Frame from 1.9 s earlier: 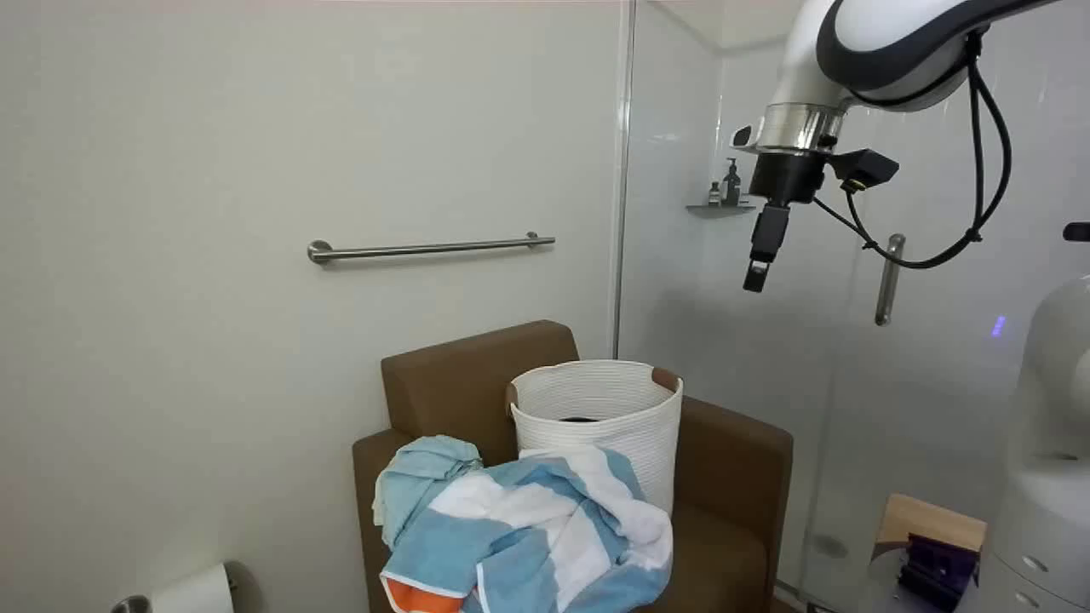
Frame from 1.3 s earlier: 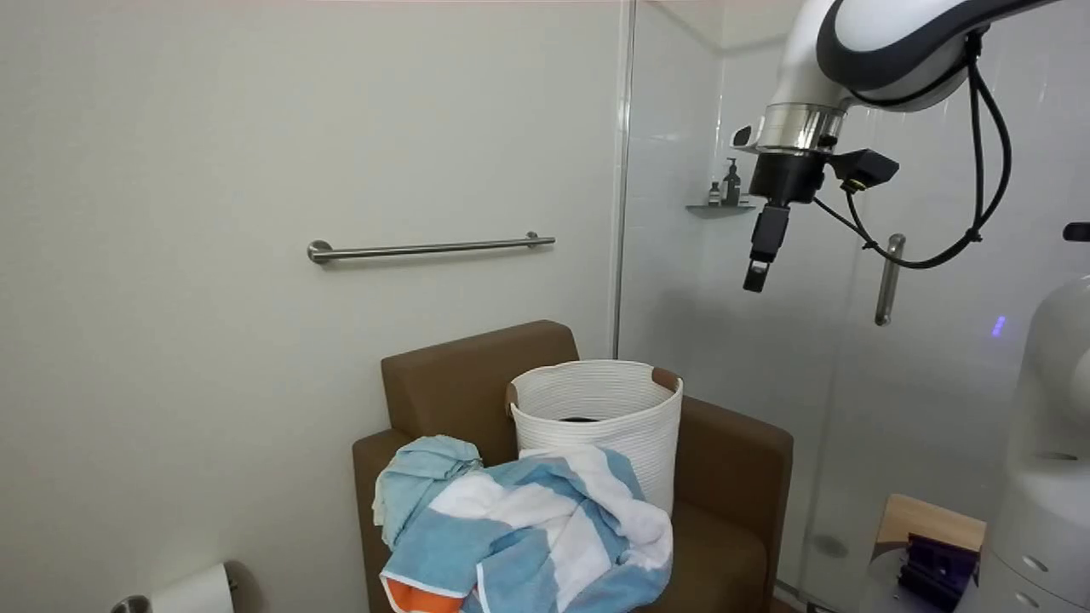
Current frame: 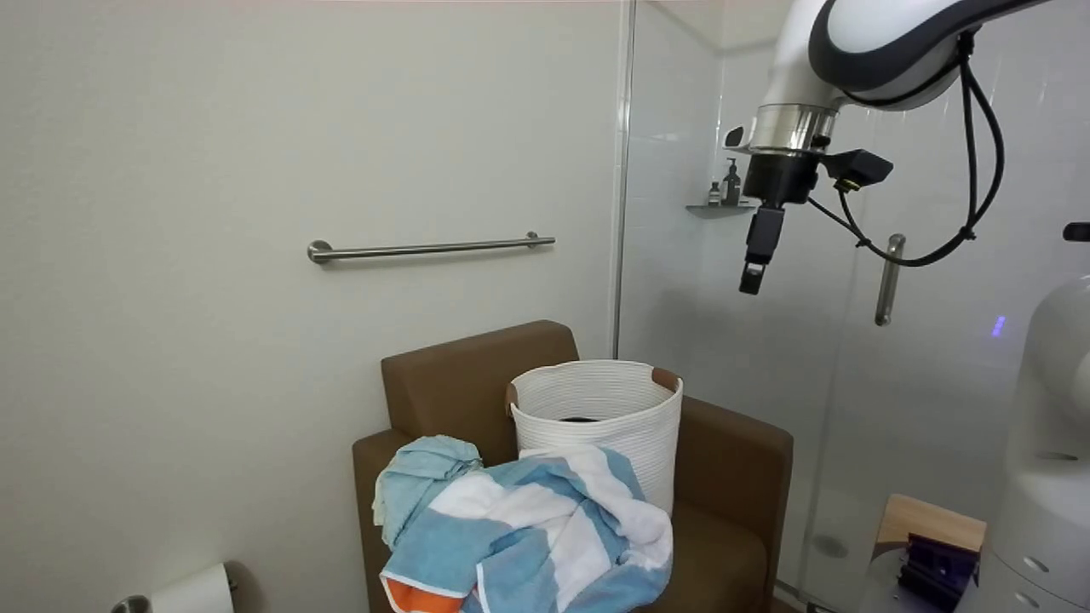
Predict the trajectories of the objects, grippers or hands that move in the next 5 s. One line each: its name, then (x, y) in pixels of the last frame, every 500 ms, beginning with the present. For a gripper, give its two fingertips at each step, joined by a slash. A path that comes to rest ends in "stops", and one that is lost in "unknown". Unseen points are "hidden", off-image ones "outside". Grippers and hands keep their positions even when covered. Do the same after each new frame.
gripper: (750, 284)/(748, 294) (729, 277)/(727, 288) (704, 271)/(700, 285) (684, 274)/(682, 291) (659, 264)/(657, 281) (626, 254)/(621, 270) (599, 238)/(590, 250) (586, 234)/(575, 245) (580, 284)/(570, 300) (575, 322)/(566, 343) (575, 355)/(566, 378)

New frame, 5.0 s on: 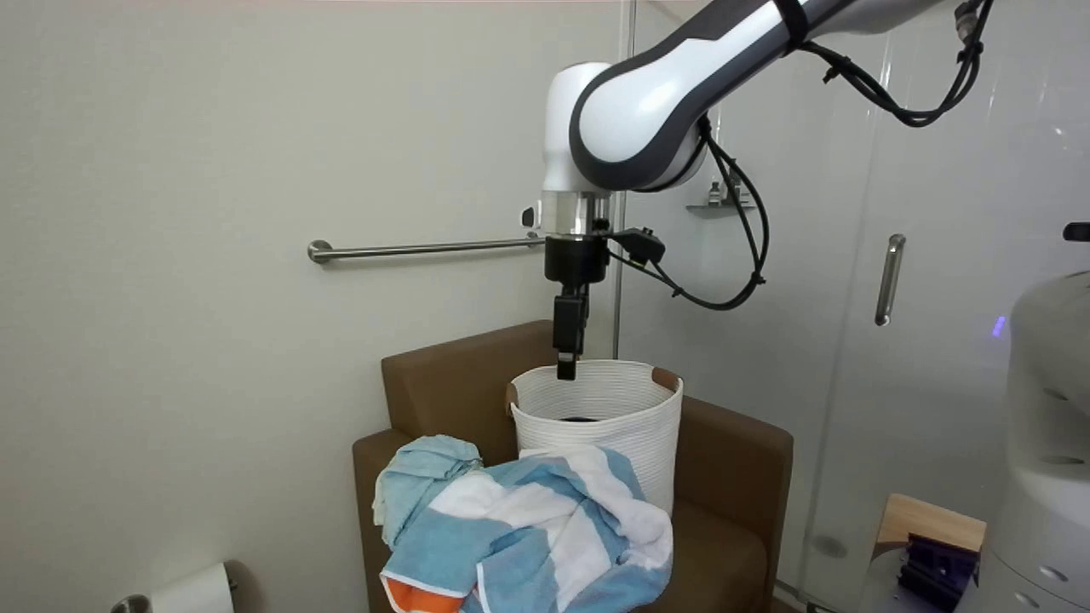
gripper: (575, 355)/(566, 378) (579, 359)/(570, 382) (578, 357)/(569, 381) (569, 363)/(558, 385) (547, 398)/(533, 422) (545, 419)/(532, 445) (548, 436)/(534, 462) (545, 449)/(531, 476) (542, 459)/(529, 486) (543, 469)/(531, 497) (542, 470)/(529, 499)

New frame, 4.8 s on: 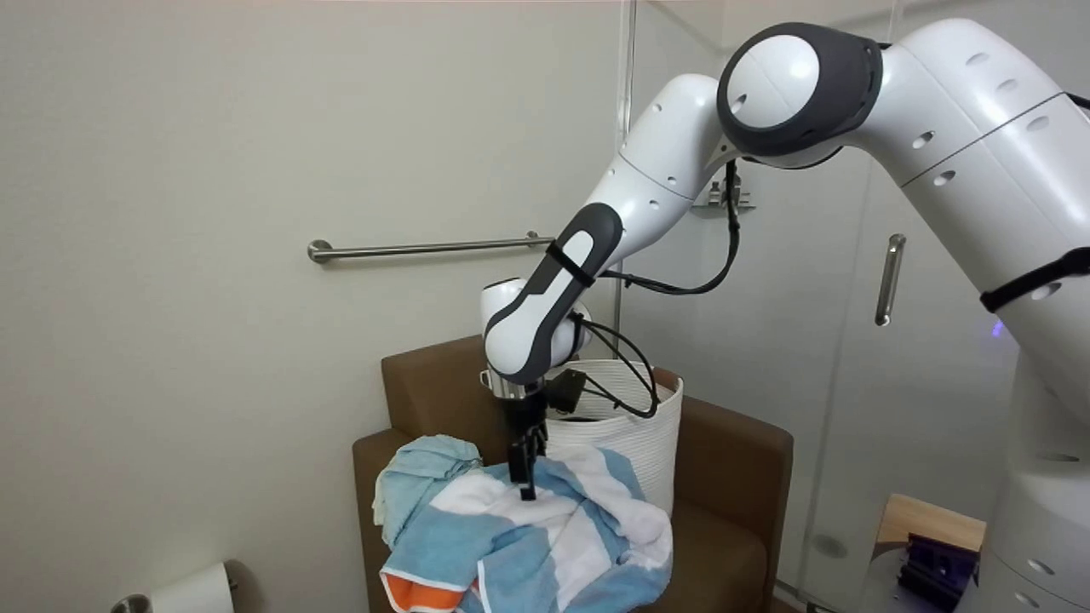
blue, white and orange striped towel: (535, 540) (535, 540) (535, 540) (535, 540) (533, 537) (531, 533) (528, 515) (525, 496) (524, 473) (522, 447) (516, 418)
gripper: (542, 471)/(530, 499) (541, 474)/(531, 498) (538, 479)/(533, 491) (536, 483)/(535, 487) (534, 478)/(533, 482) (534, 458)/(533, 461) (534, 426)/(533, 429) (534, 390)/(533, 393) (539, 342)/(537, 344) (544, 290)/(542, 292) (538, 243)/(536, 245)

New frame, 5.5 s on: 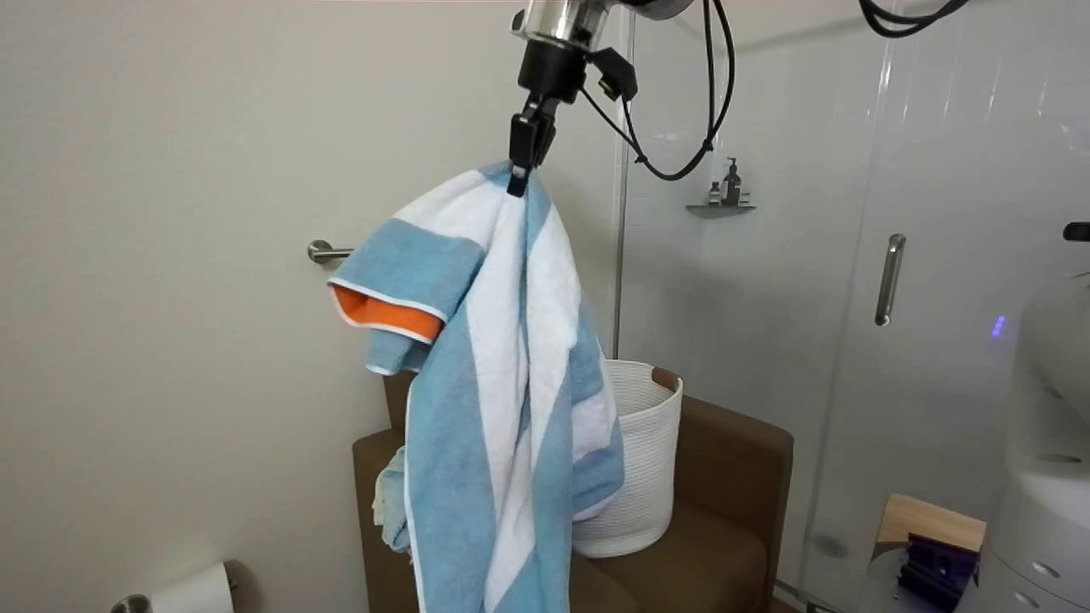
blue, white and orange striped towel: (492, 387) (497, 353) (514, 334) (534, 344) (546, 356) (557, 363) (565, 368) (573, 373) (580, 377) (581, 390) (582, 403)
gripper: (518, 196)/(516, 197) (528, 154)/(525, 154) (546, 126)/(543, 125) (571, 118)/(569, 117) (591, 128)/(588, 126) (607, 140)/(604, 138) (627, 156)/(624, 154) (645, 163)/(642, 162) (635, 162)/(632, 161) (618, 182)/(616, 181) (618, 216)/(616, 215)

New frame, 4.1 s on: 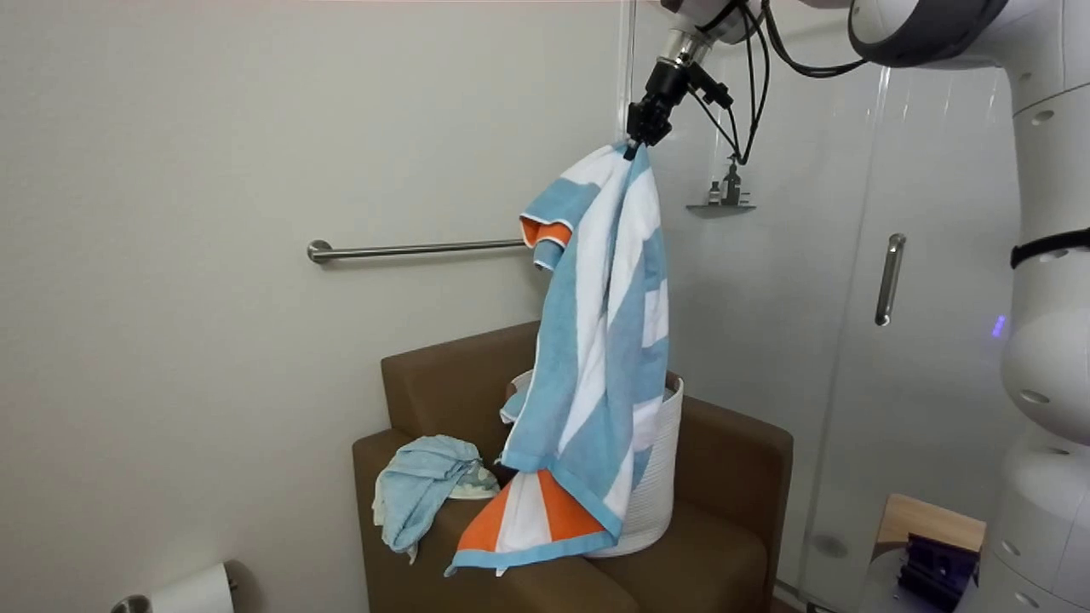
blue, white and orange striped towel: (581, 378) (581, 391) (582, 405) (583, 418) (586, 429) (584, 438) stops
gripper: (632, 163)/(630, 161) (616, 187)/(614, 186) (618, 218)/(617, 218) (621, 239)/(619, 239) (622, 278)/(621, 278) (628, 307)/(627, 307) (641, 325)/(640, 325) (651, 332)/(651, 333) stops

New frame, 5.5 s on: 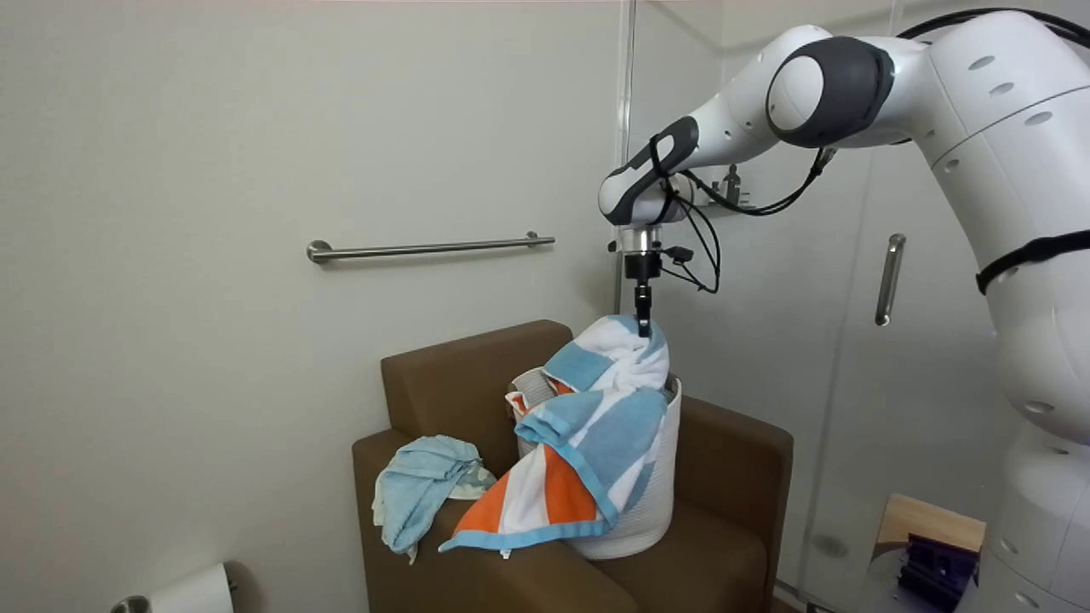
gripper: (646, 336)/(646, 337) (609, 364)/(609, 364) (621, 406)/(621, 407) (636, 424)/(636, 424) (642, 431)/(642, 431) (642, 429)/(641, 430) stops

